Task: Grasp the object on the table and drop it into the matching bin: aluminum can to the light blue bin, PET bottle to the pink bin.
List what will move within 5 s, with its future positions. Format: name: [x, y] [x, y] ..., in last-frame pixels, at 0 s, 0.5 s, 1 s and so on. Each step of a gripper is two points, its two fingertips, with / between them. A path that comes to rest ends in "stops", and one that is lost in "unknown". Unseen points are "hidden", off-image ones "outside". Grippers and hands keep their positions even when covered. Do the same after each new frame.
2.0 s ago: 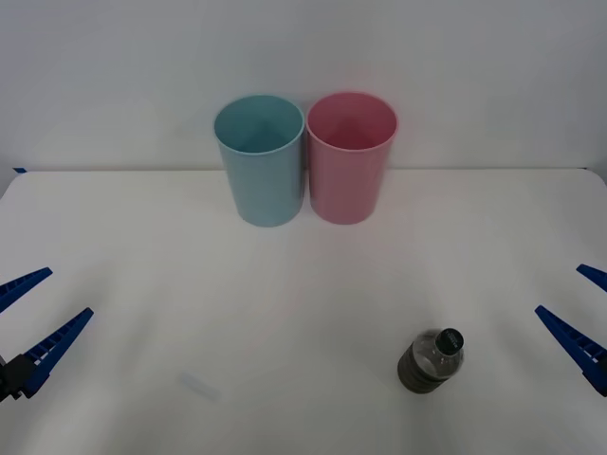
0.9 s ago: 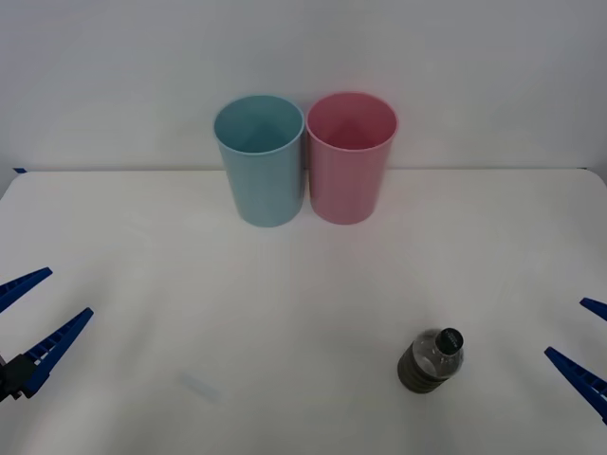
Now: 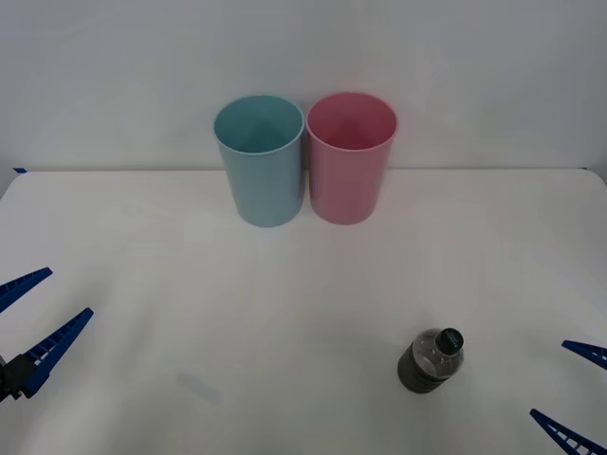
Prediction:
PET bottle with black cap: [430, 361] [430, 361] [430, 361] [430, 361] [430, 361] [430, 360] [432, 356] [437, 350] [446, 321] [454, 255] [453, 179]
robot's right gripper: [540, 411]/[569, 348] [513, 422]/[537, 359] [477, 414]/[503, 352] [441, 403]/[469, 345] [416, 387]/[444, 333] [402, 377]/[430, 326] [412, 355]/[419, 342] [415, 349]/[422, 337] [422, 321]/[430, 310] [431, 257]/[440, 248] [428, 179]/[437, 171]

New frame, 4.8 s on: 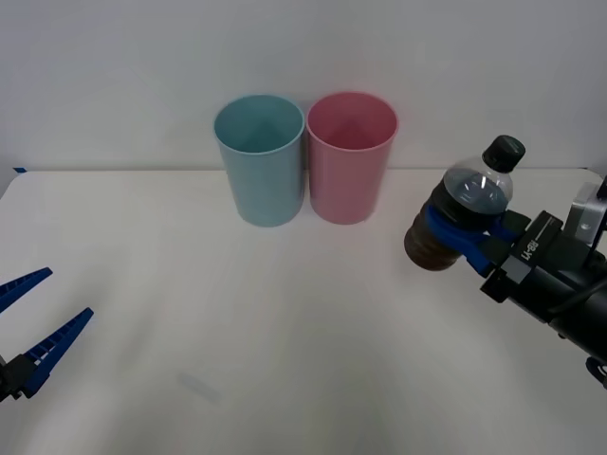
PET bottle with black cap: [461, 207] [440, 138] [412, 107] [382, 78] [359, 68] [352, 109] [345, 150] [341, 172] [341, 173] [344, 173] [347, 173]
robot's right gripper: [433, 205]/[442, 197] [412, 139]/[421, 132] [375, 91]/[384, 83] [349, 61]/[358, 56] [340, 58]/[349, 53] [330, 62]/[358, 47] [330, 77]/[373, 51] [362, 123]/[404, 89] [403, 195]/[442, 153] [443, 261]/[478, 213] [496, 322]/[537, 270]

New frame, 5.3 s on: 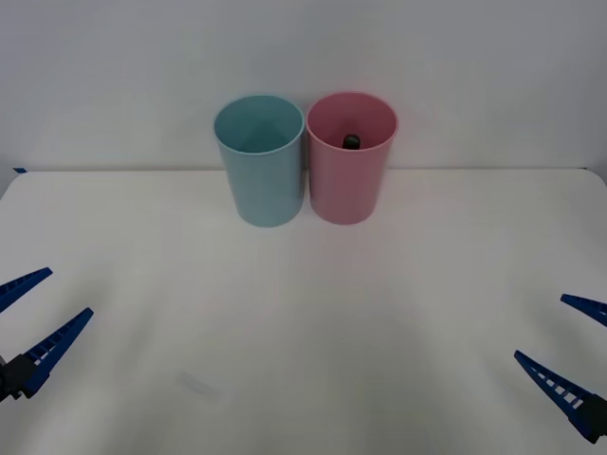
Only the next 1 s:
robot's right gripper: [525, 354]/[566, 303] [544, 364]/[589, 320] [547, 369]/[592, 329]

